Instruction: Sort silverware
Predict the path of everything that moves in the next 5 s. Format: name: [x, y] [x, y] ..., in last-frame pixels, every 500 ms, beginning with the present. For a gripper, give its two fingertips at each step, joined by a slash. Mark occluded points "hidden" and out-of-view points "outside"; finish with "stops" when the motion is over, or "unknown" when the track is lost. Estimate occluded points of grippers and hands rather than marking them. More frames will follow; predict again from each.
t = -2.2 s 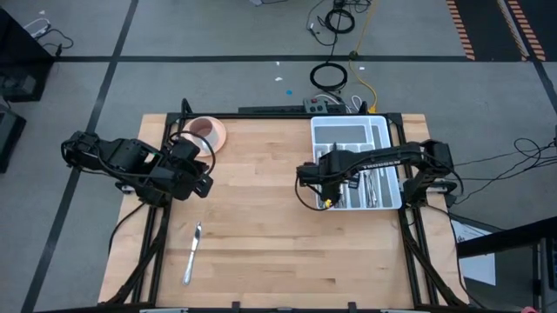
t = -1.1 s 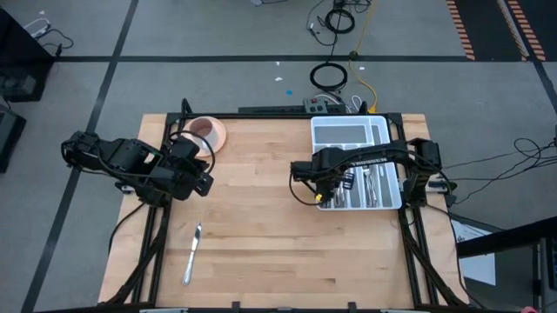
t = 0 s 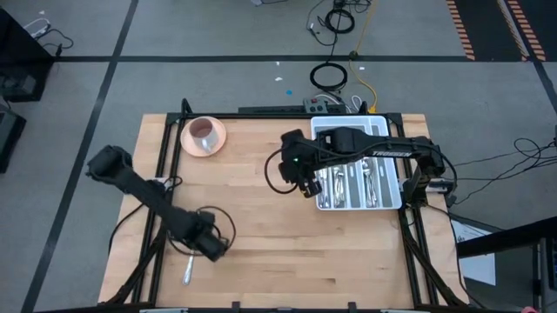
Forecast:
silver table knife: [192, 254] [192, 254] [193, 253] [231, 226] [254, 210] [254, 210] [254, 210] [254, 210] [255, 210] [256, 210] [259, 208]
robot's left gripper: [204, 245]/[204, 245] [188, 237]/[188, 237] [199, 240]/[199, 240] [247, 208]/[247, 208] [266, 183]/[266, 183] [200, 195]/[200, 195] [200, 228]/[200, 228] stops
robot's right gripper: [290, 173]/[286, 164] [294, 174]/[291, 165] [301, 175]/[298, 166] [301, 175]/[298, 166] [303, 181]/[300, 172] [280, 193]/[276, 184] [258, 215]/[253, 208] [246, 217]/[242, 210] [250, 216]/[245, 209] [258, 217]/[256, 213] [256, 213]/[256, 213]

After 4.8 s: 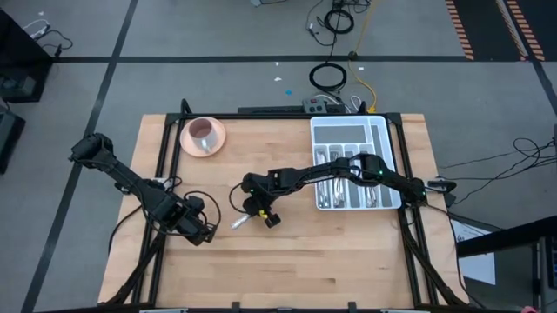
silver table knife: [256, 210] [266, 205] [280, 199] hidden hidden hidden hidden [324, 180] stops
robot's left gripper: [197, 231]/[197, 231] [199, 229]/[199, 229] [201, 226]/[201, 226] [201, 226]/[201, 226] [205, 223]/[205, 223] [206, 221]/[206, 221] [207, 220]/[207, 220] [207, 219]/[207, 219] [224, 212]/[225, 212] [233, 161]/[234, 162] [198, 133]/[199, 134]
robot's right gripper: [258, 216]/[258, 216] [257, 209]/[257, 209] [274, 201]/[274, 201] [316, 184]/[316, 184] [327, 176]/[327, 176] [340, 178]/[340, 178] [327, 186]/[327, 186] [321, 186]/[321, 186] [326, 178]/[324, 176] [368, 184]/[366, 182] [469, 168]/[468, 165]

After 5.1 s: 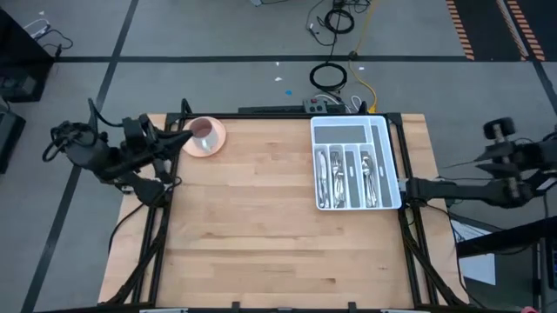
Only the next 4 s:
robot's left gripper: [195, 132]/[195, 133] [200, 159]/[200, 160] [204, 175]/[204, 175] [212, 176]/[212, 176] stops
robot's right gripper: [472, 165]/[471, 162] [393, 181]/[392, 179] [372, 191]/[371, 189] [356, 194]/[355, 192] stops

